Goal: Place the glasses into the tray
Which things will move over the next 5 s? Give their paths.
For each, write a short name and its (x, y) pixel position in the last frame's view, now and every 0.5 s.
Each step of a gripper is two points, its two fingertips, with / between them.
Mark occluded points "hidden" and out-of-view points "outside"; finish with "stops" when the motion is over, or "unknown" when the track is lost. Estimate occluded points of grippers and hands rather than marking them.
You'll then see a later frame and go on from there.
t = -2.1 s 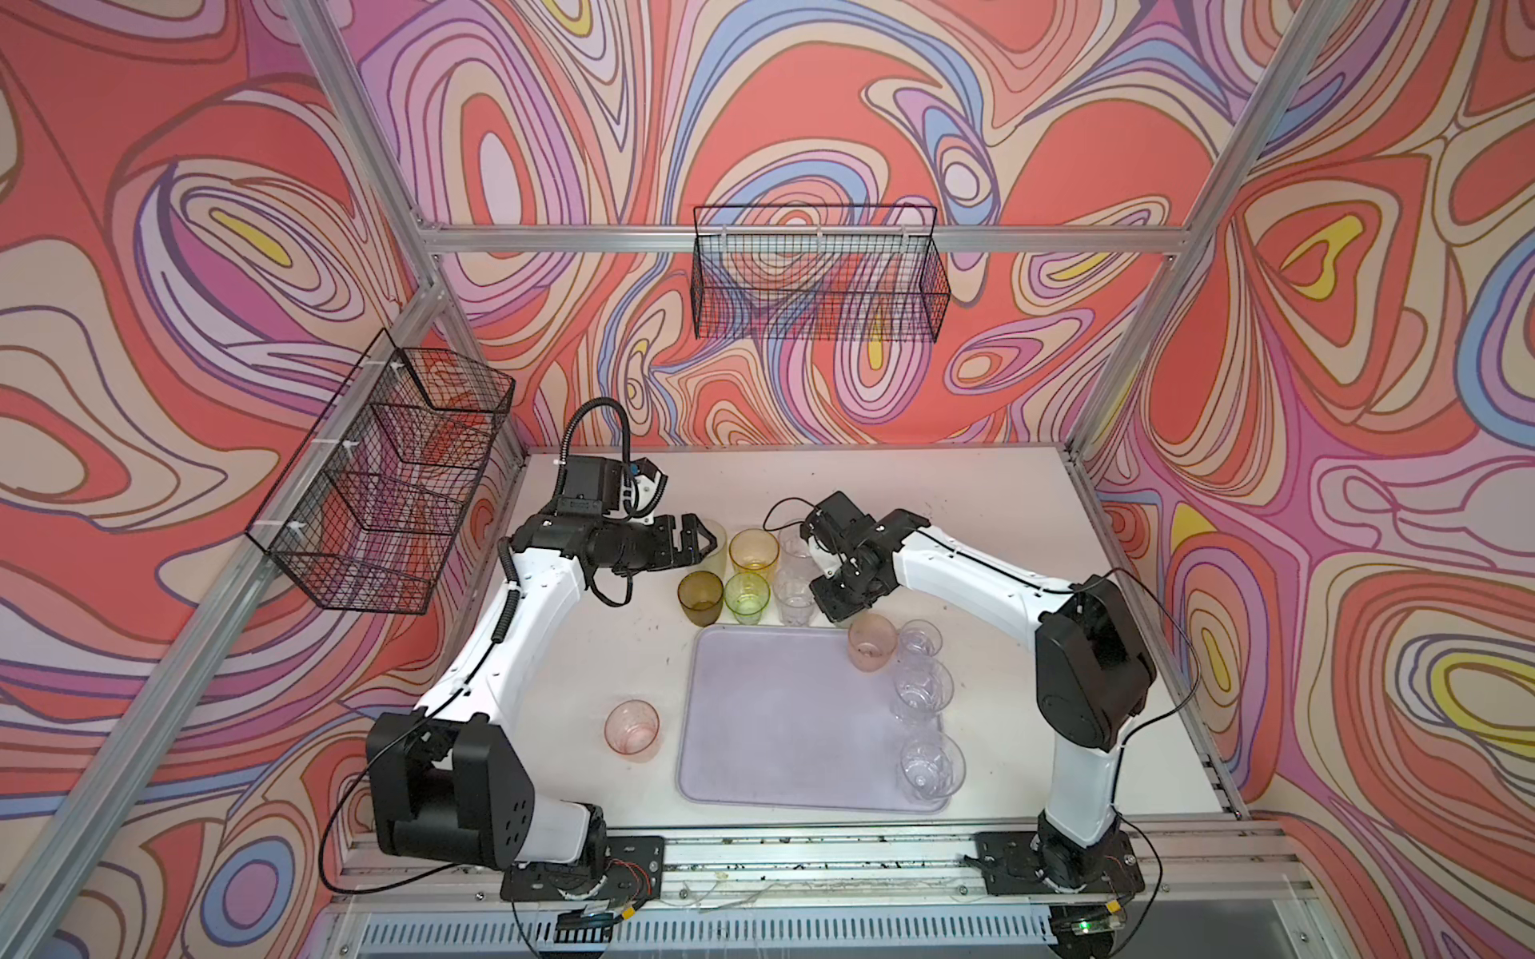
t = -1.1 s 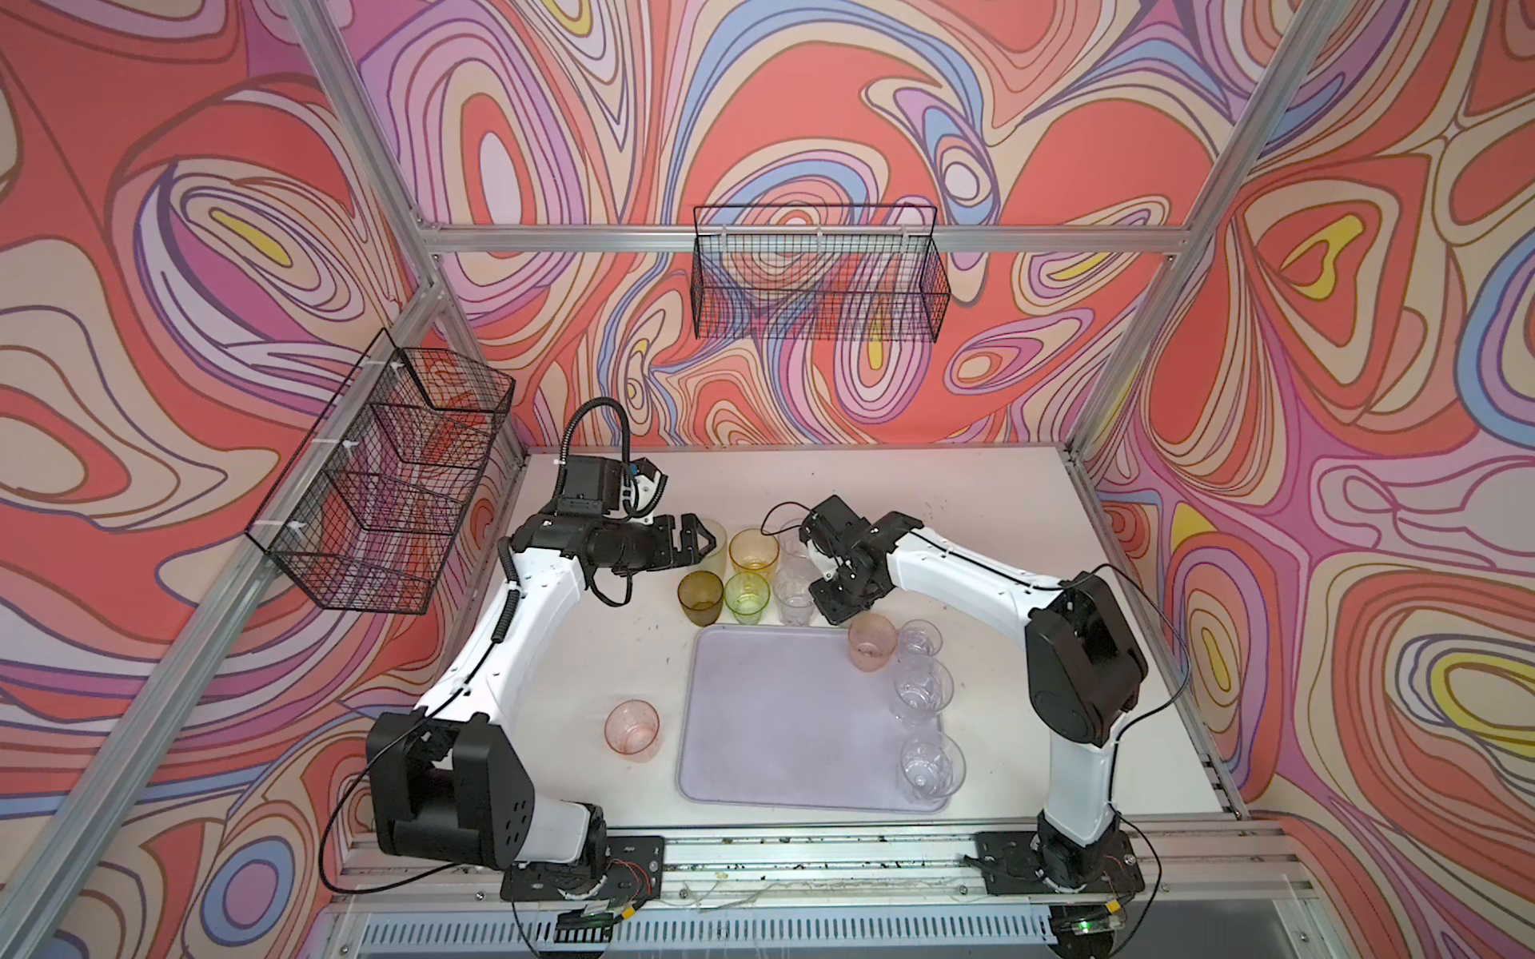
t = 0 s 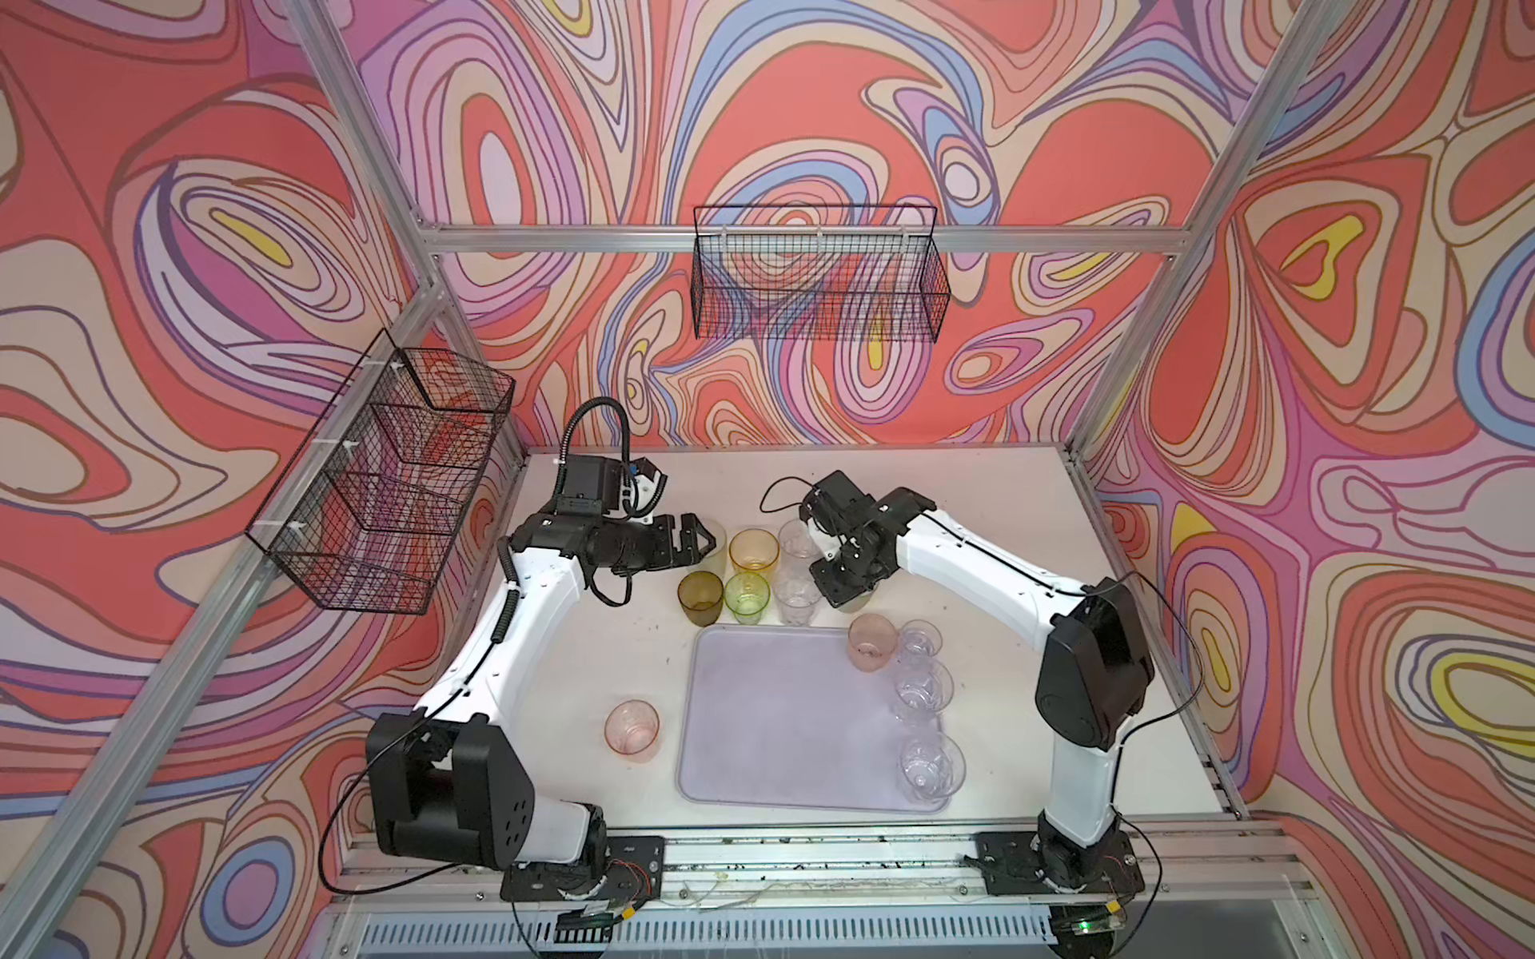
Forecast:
pale green glass: (851, 590) hidden hidden (861, 676) (862, 685) stops
robot's right gripper: (835, 590)/(835, 590) (842, 581)/(842, 581) (842, 608)/(842, 608) (842, 658)/(842, 658) (841, 690)/(841, 690) stops

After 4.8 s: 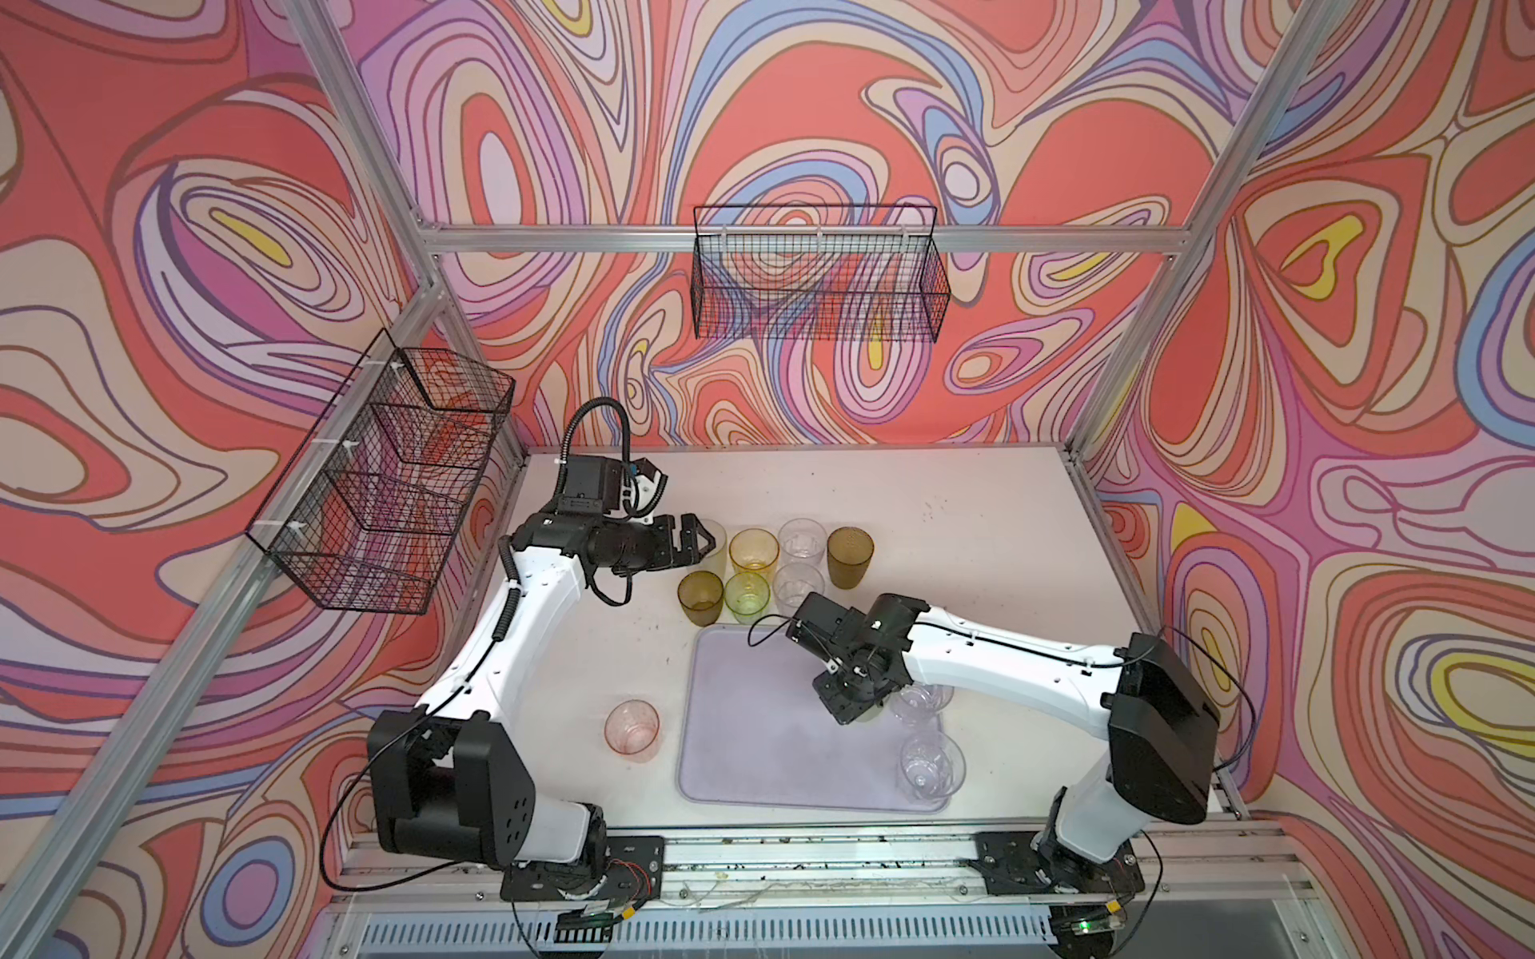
robot's right gripper: (845, 700)/(848, 698) (840, 696)/(848, 690) (828, 672)/(839, 664) (818, 633)/(830, 624) (833, 581)/(845, 574) (837, 559)/(848, 554) (827, 552)/(838, 547) (827, 553)/(836, 548) (828, 561)/(834, 557) stops

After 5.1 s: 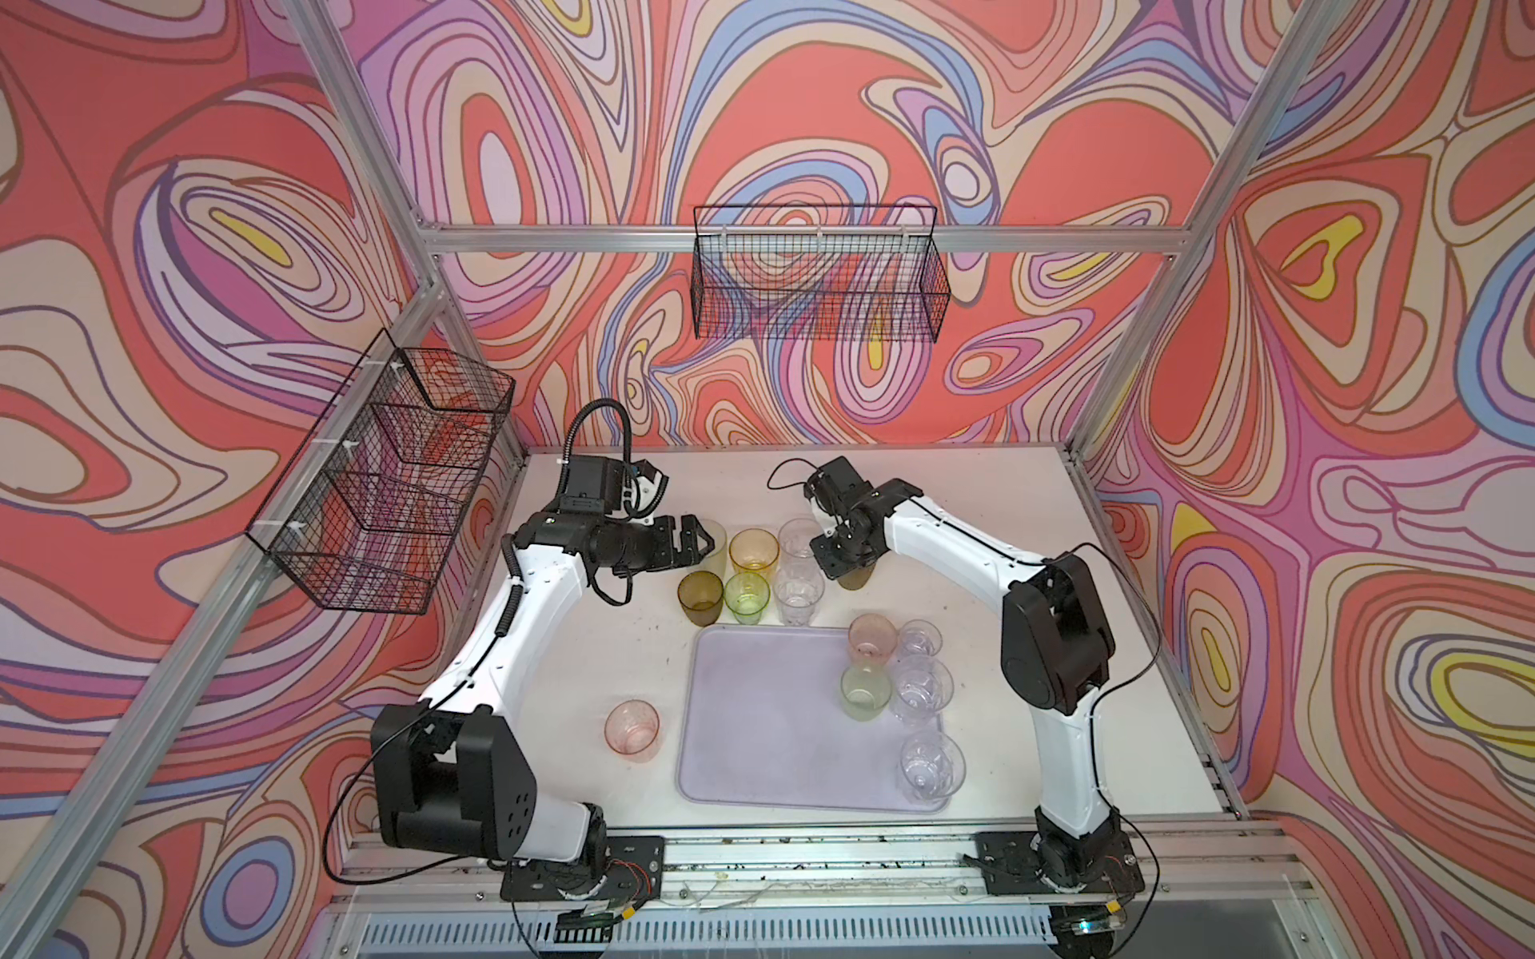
tall brown glass: (856, 559) (861, 561) (867, 565) (874, 568) (877, 580) (874, 603) (871, 626) (870, 671) (868, 708) (868, 734) (868, 746)
robot's right gripper: (835, 561)/(835, 561) (841, 565)/(841, 565) (849, 556)/(849, 556) (856, 558)/(856, 558) (856, 577)/(856, 577) (857, 588)/(857, 588) (846, 625)/(846, 625) (842, 672)/(842, 672) (838, 709)/(838, 709) (843, 736)/(843, 736) (845, 752)/(845, 752)

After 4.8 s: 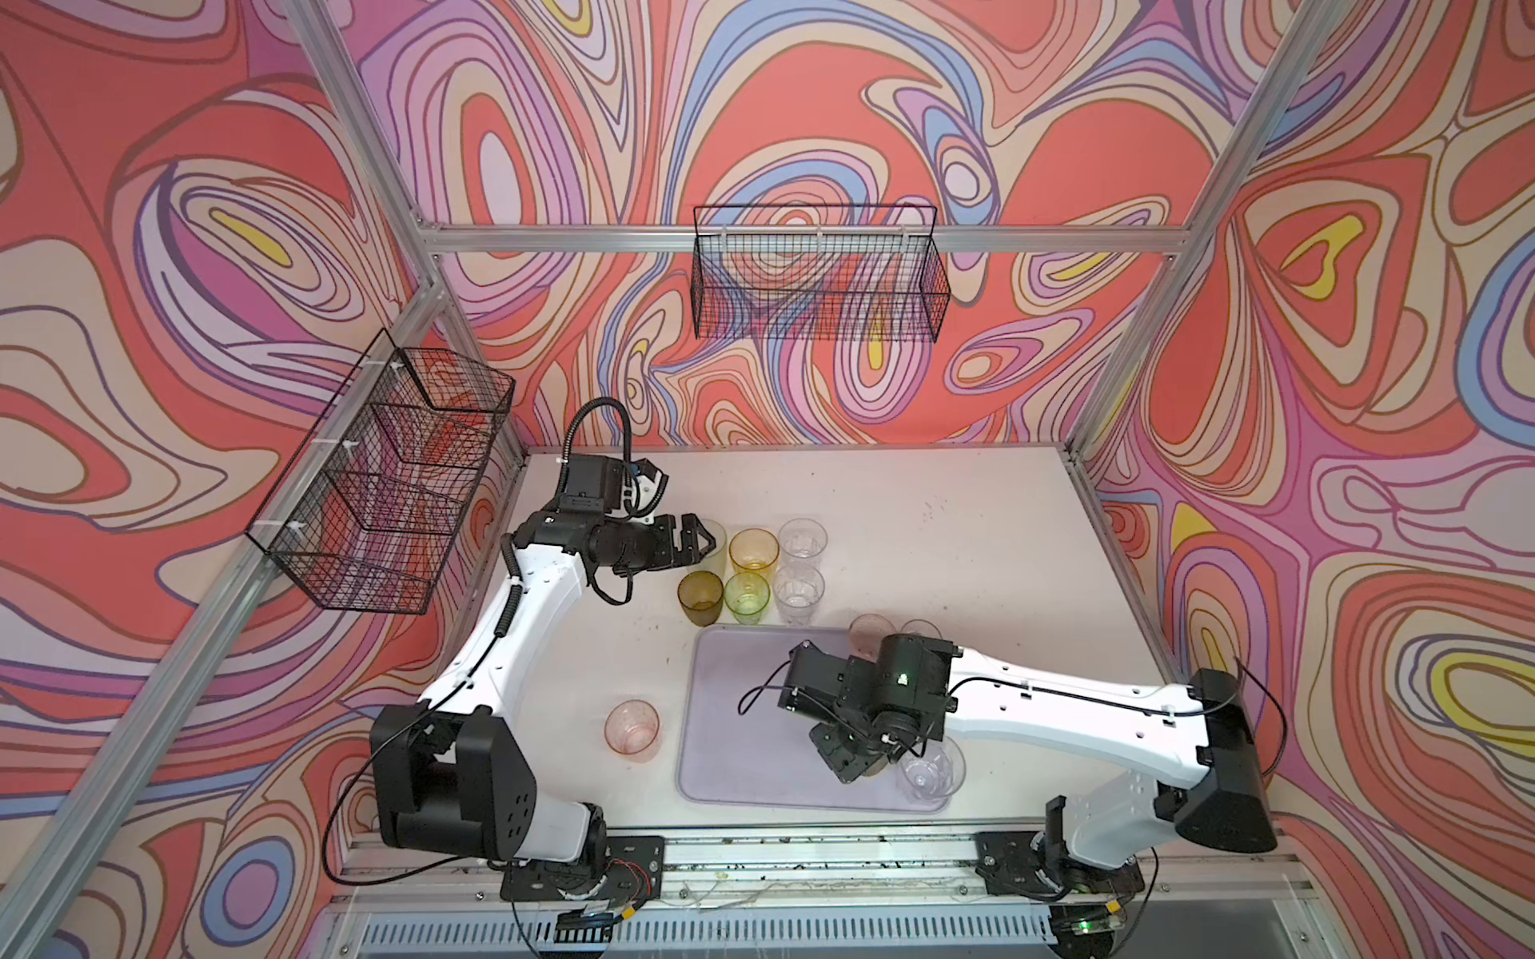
robot's right gripper: (845, 746)/(845, 746) (845, 758)/(845, 758) (846, 763)/(846, 763) (846, 767)/(846, 767) (845, 767)/(845, 767) (844, 768)/(847, 766) (832, 751)/(841, 744) (830, 703)/(842, 695) (836, 657)/(850, 648) (812, 632)/(827, 620) (794, 613)/(808, 602)

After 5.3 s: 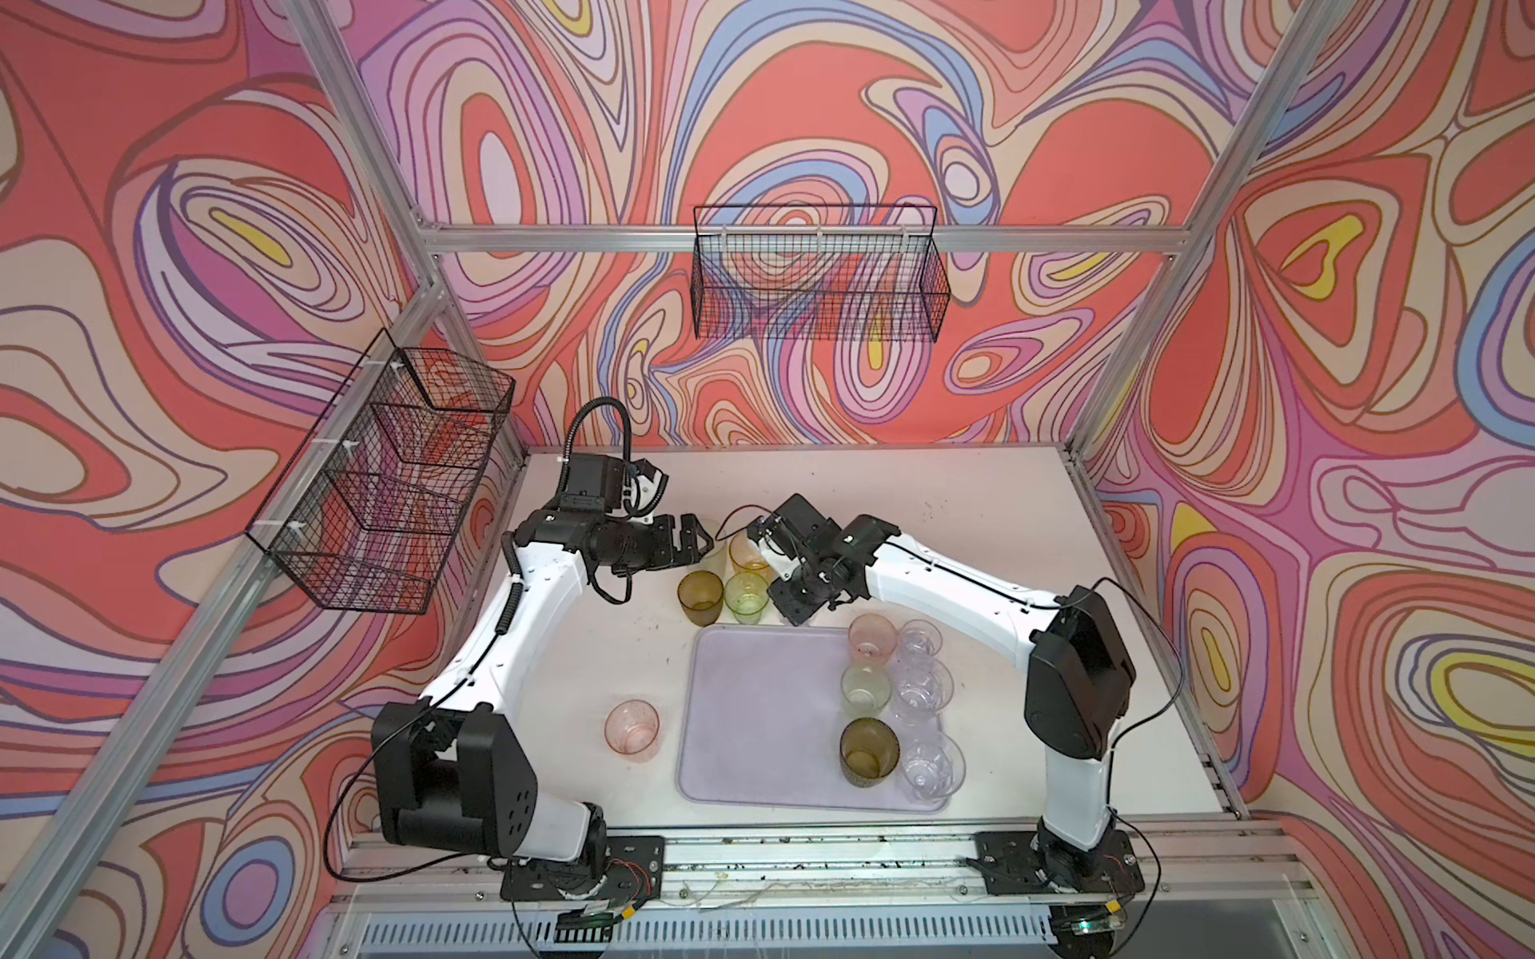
robot's right gripper: (782, 605)/(795, 594) (779, 605)/(789, 596) (779, 603)/(786, 597) (780, 601)/(784, 598) (783, 602)/(784, 602) (791, 601)/(791, 601) (801, 598)/(801, 598) (798, 611)/(798, 611) (793, 630)/(793, 630) stops

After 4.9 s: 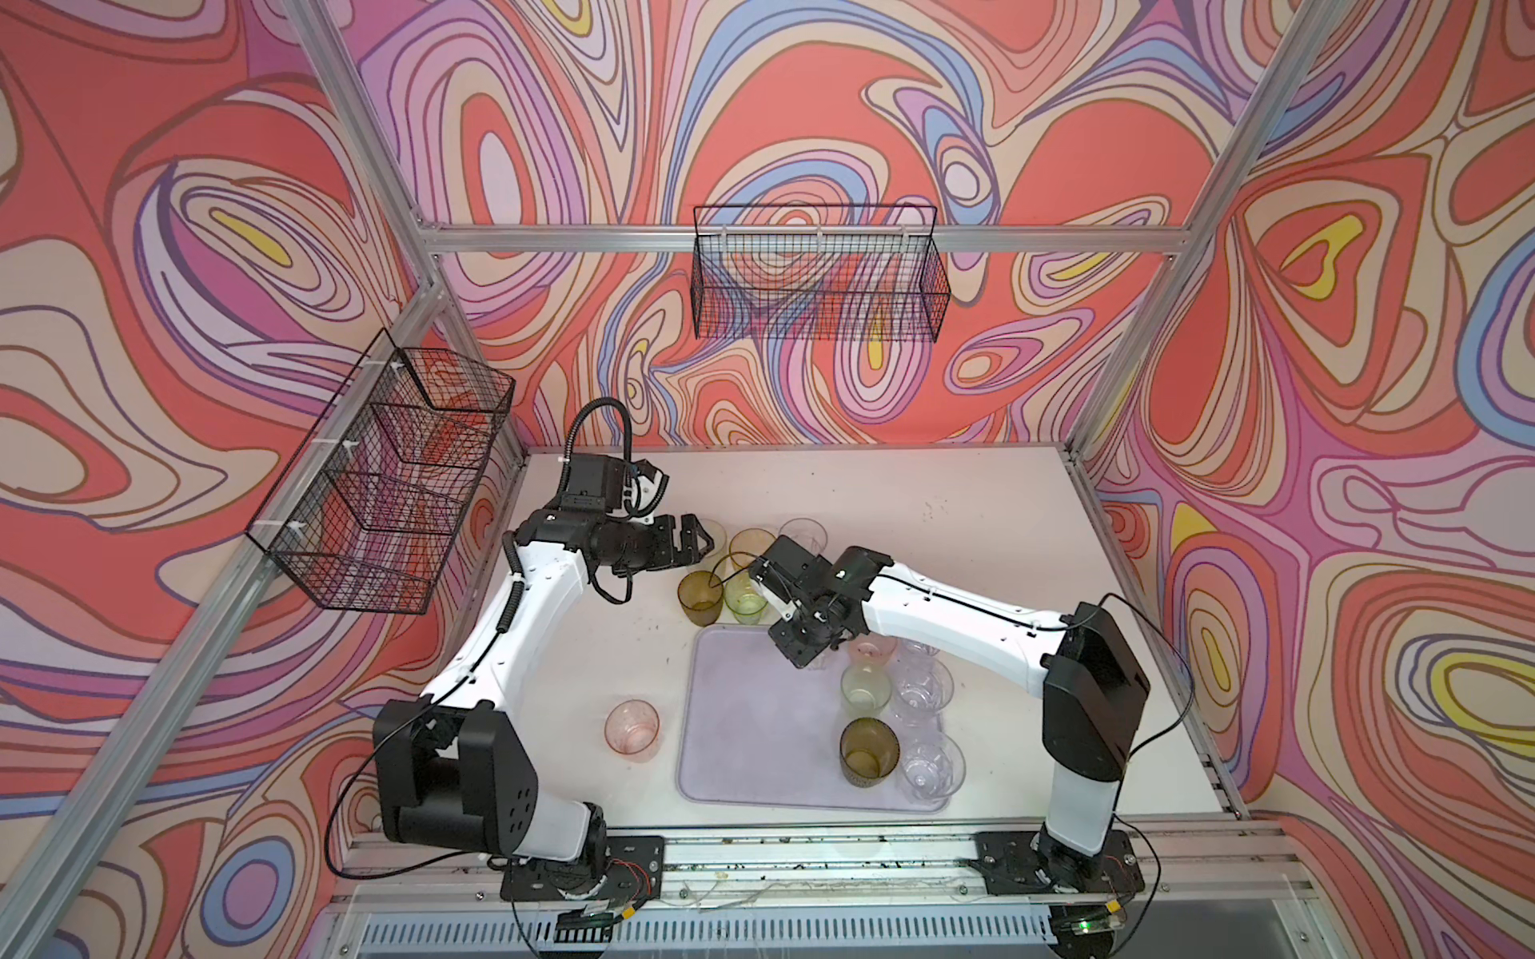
robot's right gripper: (796, 641)/(796, 641) (796, 638)/(796, 638) (799, 642)/(799, 642) (798, 641)/(799, 640) (794, 642)/(801, 637) (791, 625)/(799, 619) (804, 588)/(815, 582) (821, 587)/(837, 578) stops

